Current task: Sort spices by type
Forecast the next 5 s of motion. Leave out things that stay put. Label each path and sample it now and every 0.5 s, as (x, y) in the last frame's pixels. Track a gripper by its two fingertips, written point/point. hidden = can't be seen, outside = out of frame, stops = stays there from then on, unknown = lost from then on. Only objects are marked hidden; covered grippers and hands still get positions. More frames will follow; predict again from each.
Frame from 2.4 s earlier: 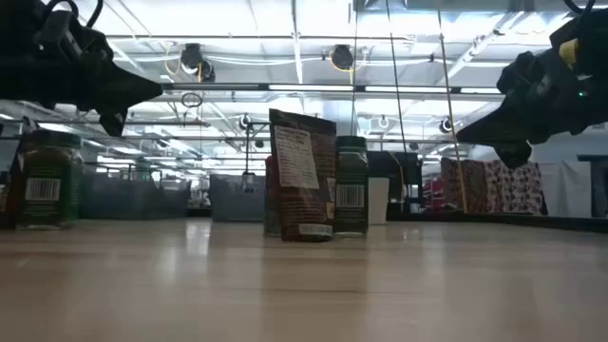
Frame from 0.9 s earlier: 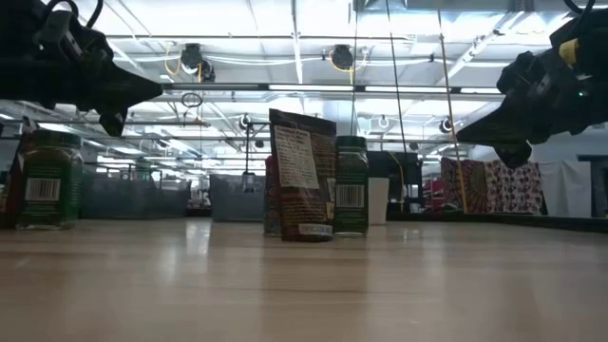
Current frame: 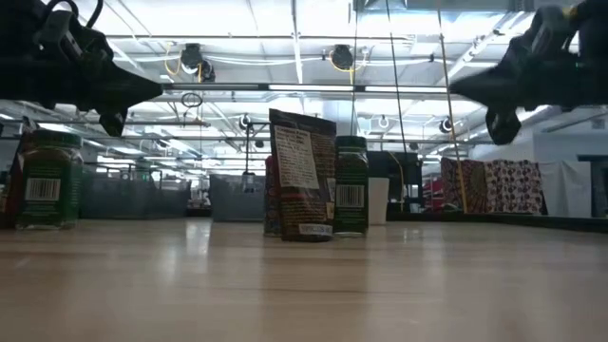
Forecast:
robot's left gripper: (163, 95)/(162, 93) (163, 90)/(162, 87) (159, 70)/(159, 67) (137, 5)/(136, 1) outside (84, 37)/(81, 34) (82, 84)/(51, 66) (93, 103)/(49, 90) (91, 110)/(45, 97) (50, 140)/outside (64, 151)/(16, 142)
robot's right gripper: (449, 85)/(449, 85) (397, 55)/(397, 55) outside outside outside outside outside outside outside stops

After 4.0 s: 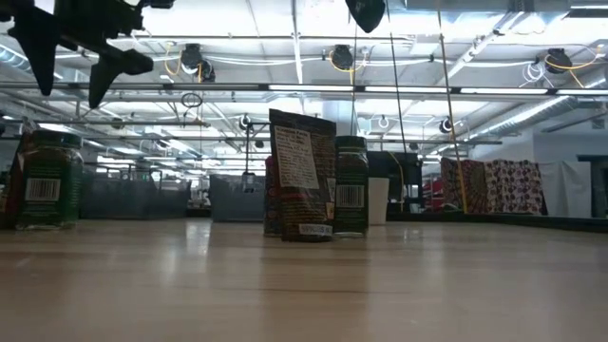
brown spice pouch with pale label: (22, 176) (22, 176) (22, 176) (25, 176) (29, 171) (65, 141) (99, 137) (134, 134) (168, 131) (166, 154) (164, 176)
robot's left gripper: (91, 111)/(45, 97) (50, 142)/outside (63, 150)/(18, 142) (29, 144)/(27, 144) (25, 138)/(24, 138) (67, 114)/(67, 114) (115, 94)/(115, 94) (146, 94)/(146, 94) (162, 115)/(162, 115) (160, 143)/(160, 143) (166, 159)/(166, 159)

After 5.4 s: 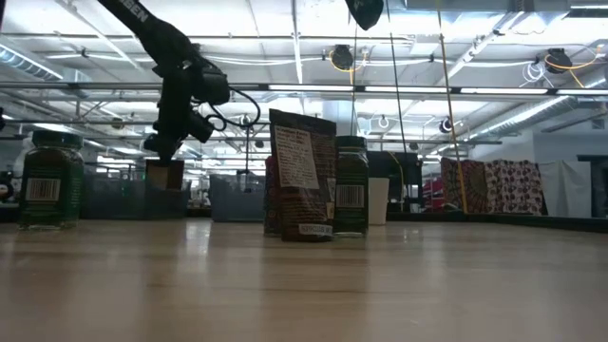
brown spice pouch with pale label: (304, 176) (304, 176) (304, 176) (304, 176) (304, 176) (304, 176) (304, 176) (304, 176) (304, 176) (303, 177) (314, 139)
robot's left gripper: (167, 162)/(166, 165) (168, 144)/(164, 153) (183, 101)/(185, 100) (220, 50)/(217, 30) (260, 15)/outside (288, 71)/(293, 41) (309, 107)/(323, 86) (313, 126)/(328, 109) (305, 147)/(320, 131) (297, 151)/(307, 143) (314, 117)/(314, 116)
robot's right gripper: outside outside outside outside outside outside outside (437, 1)/(437, 1) (417, 6)/(417, 6) (408, 10)/(408, 10) (409, 13)/(409, 13)

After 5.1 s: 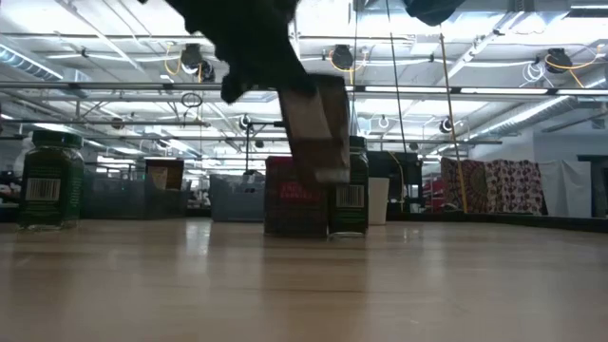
brown spice pouch with pale label: (316, 130) (274, 23) (197, 66) (157, 103) (149, 130) (153, 155) (158, 171) (163, 178) (167, 183) (159, 184) (154, 184)
robot's left gripper: (315, 94)/(315, 93) outside (197, 45)/(197, 45) (159, 86)/(159, 86) (155, 114)/(155, 114) (163, 141)/(163, 141) (168, 158)/(168, 158) (164, 169)/(164, 169) (176, 167)/(176, 167) (167, 168)/(168, 169) (151, 170)/(153, 171)
robot's right gripper: (411, 15)/(411, 15) (415, 19)/(415, 19) (420, 24)/(420, 24) outside (339, 24)/(339, 24) (344, 30)/(344, 30) (363, 42)/(363, 42) (368, 42)/(368, 42) stops

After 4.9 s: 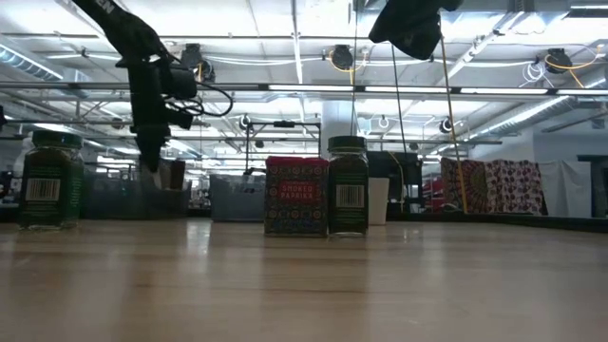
robot's left gripper: (153, 170)/(155, 172) (153, 157)/(157, 158) (154, 164)/(159, 166) (160, 165)/(160, 165) (168, 164)/(168, 164) (171, 162)/(171, 162) (170, 160)/(168, 163) (169, 148)/(166, 154) (183, 102)/(185, 106) (232, 33)/(230, 15) (269, 3)/outside

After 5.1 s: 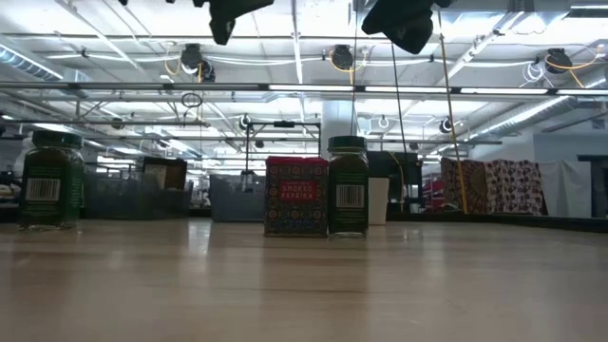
robot's left gripper: outside outside outside (308, 19)/outside (317, 19)/outside (330, 4)/outside (354, 11)/outside (353, 16)/outside (353, 21)/outside (352, 21)/outside (358, 39)/(351, 15)
robot's right gripper: (365, 30)/(365, 30) (365, 30)/(365, 30) (365, 30)/(365, 30) (357, 18)/(357, 18) outside outside outside outside outside outside (491, 97)/(491, 97)

